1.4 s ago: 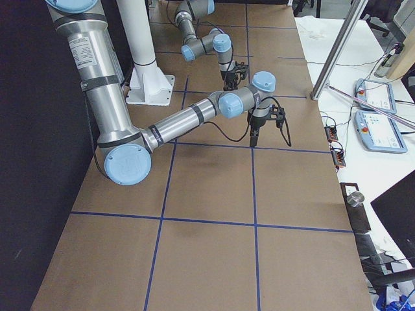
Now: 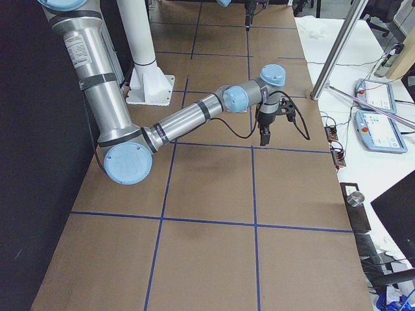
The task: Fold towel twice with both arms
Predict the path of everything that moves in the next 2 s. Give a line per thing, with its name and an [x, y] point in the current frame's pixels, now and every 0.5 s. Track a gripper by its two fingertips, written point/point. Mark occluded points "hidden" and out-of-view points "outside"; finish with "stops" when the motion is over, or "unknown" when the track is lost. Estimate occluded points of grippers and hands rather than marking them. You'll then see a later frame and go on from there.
robot's left gripper: [251, 26]/[248, 33] [244, 9]/[242, 14] outside/[241, 3] outside outside
robot's right gripper: [260, 128]/[262, 144] [256, 148]/[260, 166] [250, 166]/[254, 186] [250, 168]/[253, 188] [249, 169]/[252, 190]

